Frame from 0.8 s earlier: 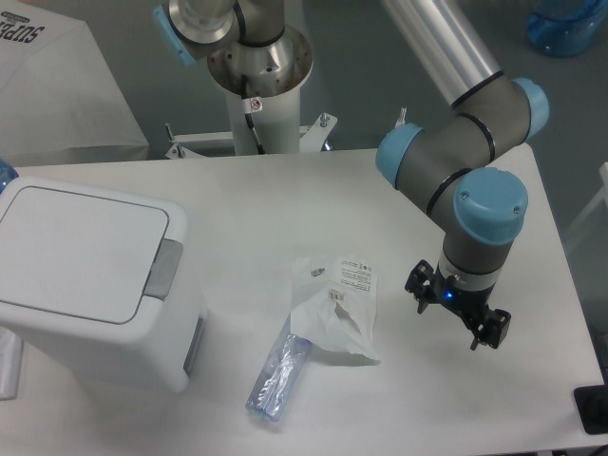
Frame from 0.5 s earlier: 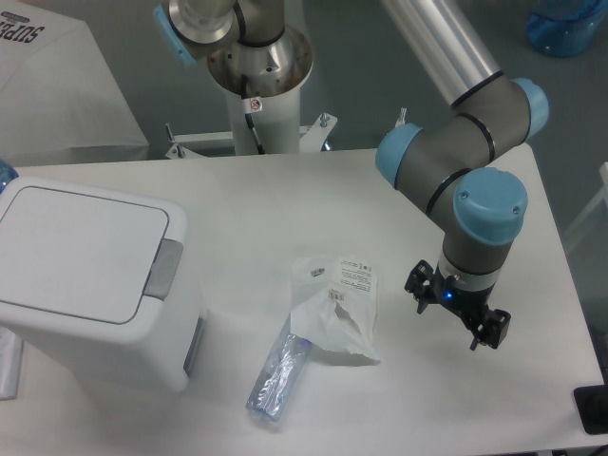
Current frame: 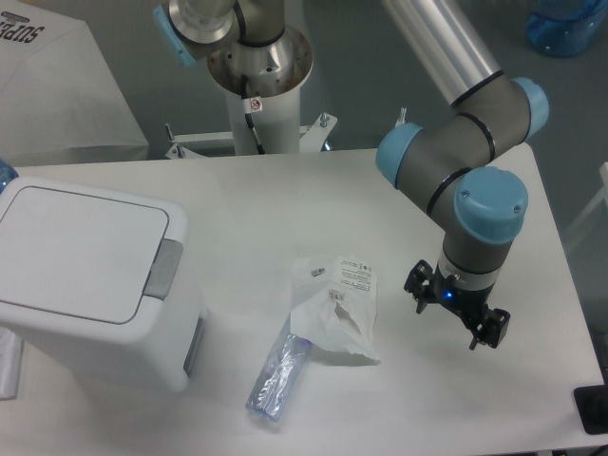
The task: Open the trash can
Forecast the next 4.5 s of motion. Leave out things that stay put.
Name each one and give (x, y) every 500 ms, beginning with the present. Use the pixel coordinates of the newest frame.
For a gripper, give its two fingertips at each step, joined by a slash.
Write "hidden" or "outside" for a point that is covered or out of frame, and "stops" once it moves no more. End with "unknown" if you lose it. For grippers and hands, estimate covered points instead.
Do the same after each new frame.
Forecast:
white trash can lid: (76, 253) (76, 253) (76, 253) (76, 253) (76, 253) (76, 253) (76, 253) (32, 214) (8, 206) (8, 213)
gripper: (475, 342)/(425, 309) (465, 339)/(414, 310) (457, 350)/(399, 327) (439, 345)/(375, 327) (335, 329)/(265, 303) (257, 288)/(192, 253) (238, 306)/(175, 270) (236, 311)/(174, 275) (229, 315)/(167, 278) (237, 313)/(171, 275)

